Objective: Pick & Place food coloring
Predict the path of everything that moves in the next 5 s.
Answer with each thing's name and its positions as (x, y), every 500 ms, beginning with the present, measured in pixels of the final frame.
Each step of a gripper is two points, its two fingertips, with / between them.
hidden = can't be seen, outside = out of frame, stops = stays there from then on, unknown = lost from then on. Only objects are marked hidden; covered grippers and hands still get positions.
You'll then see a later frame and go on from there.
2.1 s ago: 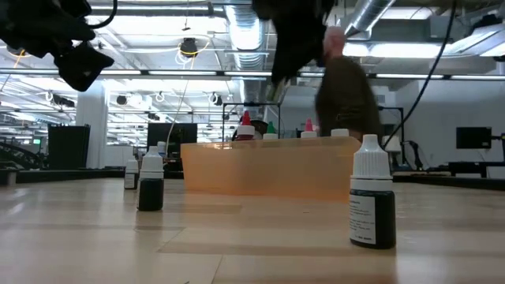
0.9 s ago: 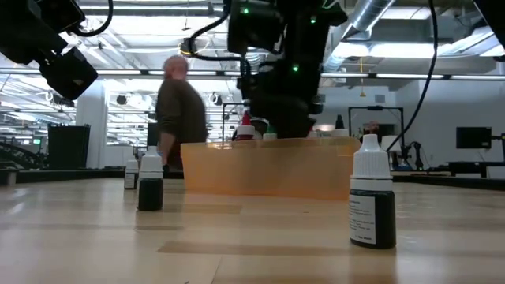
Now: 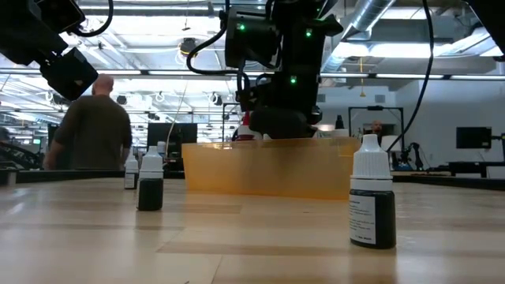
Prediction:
robot's left gripper: (91, 76)/(67, 51) (93, 74)/(69, 49) (95, 74)/(73, 49) (117, 70)/(105, 48) (116, 70)/(105, 46) (125, 91)/(123, 69) (128, 130)/(131, 111) (126, 143)/(131, 125) (136, 145)/(140, 132) stops
robot's right gripper: (286, 175)/(291, 170) (289, 110)/(295, 110) (327, 24)/(333, 29) (350, 24)/(354, 25) (344, 57)/(345, 56) (362, 70)/(362, 70) (384, 63)/(384, 63) (402, 56)/(402, 56) (403, 65)/(403, 65) stops

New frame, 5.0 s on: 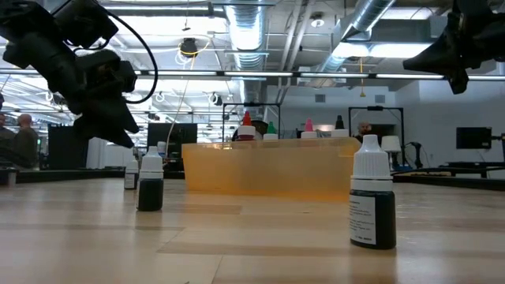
small white-capped dropper bottle: (132, 174) (132, 174) (132, 174) (132, 174) (132, 173) (153, 150) (195, 110) (211, 115) hidden hidden hidden
robot's left gripper: (134, 146)/(138, 133) (121, 156)/(122, 147) (127, 172)/(127, 168) (138, 183)/(138, 178) (139, 183)/(139, 180) (157, 163)/(157, 161) (205, 104)/(205, 101) (220, 134)/(221, 132) (234, 156)/(235, 155) (228, 162)/(229, 162) (227, 162)/(228, 162)

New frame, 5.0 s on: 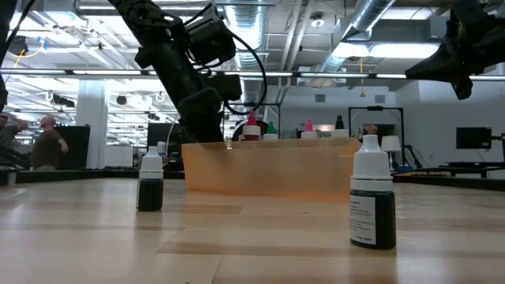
robot's left gripper: (227, 162)/(228, 162) (227, 169)/(227, 169) (223, 133)/(224, 132) (157, 70)/(160, 57) (140, 78)/(144, 62) (149, 119)/(156, 101) (152, 155)/(165, 138) (151, 160)/(165, 145) (147, 186)/(160, 177) (154, 184)/(165, 177) (157, 182)/(163, 179)

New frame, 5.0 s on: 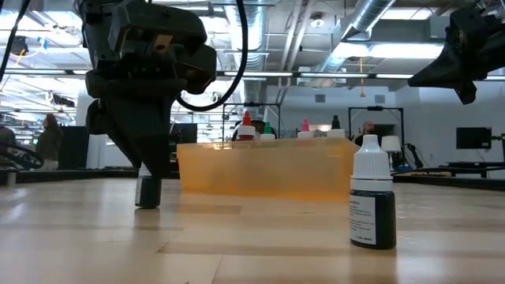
small white-capped dropper bottle: (149, 177) (149, 172) (237, 108) (287, 66) (298, 83) (300, 140) (290, 172) stops
robot's left gripper: (157, 182)/(163, 179) (160, 178)/(164, 175) (241, 115)/(244, 109) (300, 58)/(302, 53) (302, 89)/(305, 86) (301, 145)/(302, 146) (290, 153)/(290, 154) (290, 153)/(291, 154) (290, 153)/(291, 154) (279, 109)/(282, 107) (247, 71)/(249, 65)

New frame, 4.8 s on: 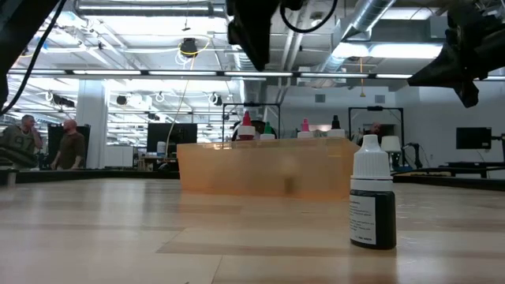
robot's left gripper: (260, 71)/(263, 65) (254, 67)/(255, 61) (243, 69)/(246, 59) (181, 62)/(180, 50) (134, 56)/(130, 43) (114, 67)/(108, 54) (102, 68)/(92, 55) (89, 67)/(76, 52) (86, 70)/(73, 55) (83, 70)/(70, 55) (81, 70)/(67, 54)
robot's right gripper: (408, 83)/(408, 83) (408, 83)/(408, 83) (405, 67)/(405, 68) (384, 57)/(384, 57) outside outside (373, 8)/(373, 8) (382, 51)/(380, 53) (406, 35)/(371, 65) (407, 81)/(367, 108) (391, 116)/(345, 140)

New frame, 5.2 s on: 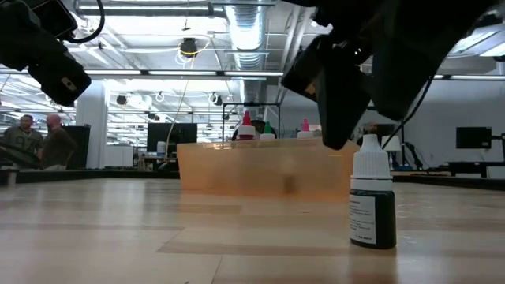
small white-capped dropper bottle: (372, 193) (372, 193) (372, 193) (372, 193) (371, 192) (368, 190) (328, 163) (264, 74) (285, 76) (307, 77) (324, 123)
robot's left gripper: (81, 70)/(67, 54) (79, 71)/(65, 55) (79, 70)/(65, 55) (76, 69)/(62, 53) (74, 69)/(59, 53) (74, 69)/(59, 53) (74, 69)/(59, 53) (74, 69)/(59, 53) (67, 66)/(49, 48) (69, 59)/(52, 42) (88, 57)/(74, 41)
robot's right gripper: (390, 116)/(343, 142) (399, 107)/(345, 137) (394, 122)/(342, 148) (404, 191)/(348, 205) (397, 201)/(356, 210) (386, 204)/(366, 209) (340, 178)/(330, 184) (270, 85)/(267, 93) (279, 75)/(277, 80) (303, 79)/(301, 84) (326, 127)/(323, 129)

